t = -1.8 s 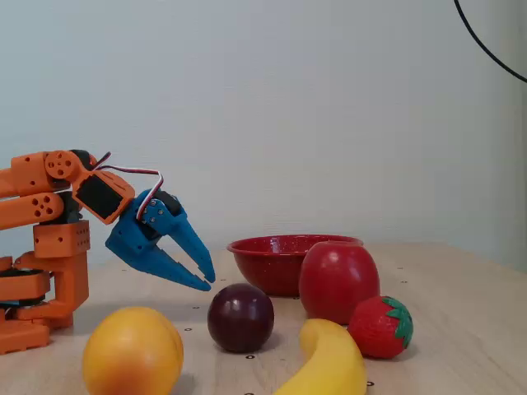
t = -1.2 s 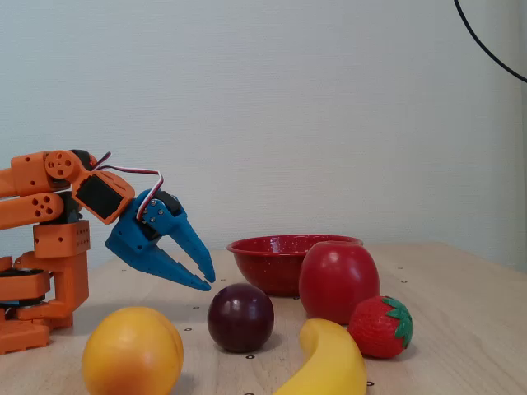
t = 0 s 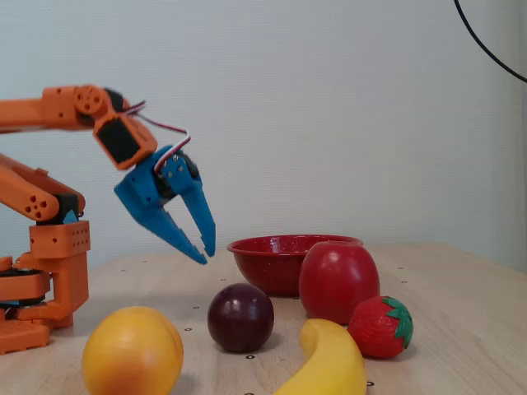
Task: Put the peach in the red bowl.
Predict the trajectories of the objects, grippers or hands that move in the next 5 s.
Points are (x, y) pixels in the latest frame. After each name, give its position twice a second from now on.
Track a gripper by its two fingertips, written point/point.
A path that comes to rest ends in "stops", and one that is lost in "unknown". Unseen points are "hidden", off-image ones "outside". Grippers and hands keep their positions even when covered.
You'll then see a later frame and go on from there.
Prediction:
yellow-orange peach: (133, 355) (133, 355) (133, 355) (133, 355) (133, 355) (133, 355) (133, 355) (132, 356) (132, 352) (133, 330) (134, 309)
blue robot gripper: (205, 263)/(211, 255) (177, 241)/(186, 236) (124, 261)/(160, 261) (75, 295)/(191, 276) (67, 355)/(221, 313) (67, 385)/(229, 331) (68, 393)/(229, 350) (75, 393)/(212, 363) (82, 390)/(199, 369) (83, 363)/(199, 347) (84, 336)/(199, 324)

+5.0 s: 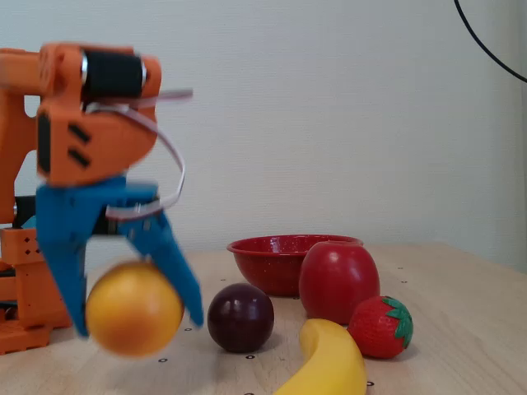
yellow-orange peach: (134, 309) (192, 273) (250, 237) (308, 201) (308, 236) (313, 257) (318, 258) stops
blue robot gripper: (84, 336)/(199, 324) (152, 299)/(247, 283) (220, 263)/(294, 241) (288, 226)/(342, 199) (276, 243)/(342, 210) (274, 221)/(335, 189) (261, 174)/(285, 161) (220, 191)/(227, 185) (186, 258)/(193, 250) (205, 293)/(209, 285) (208, 289)/(212, 281)

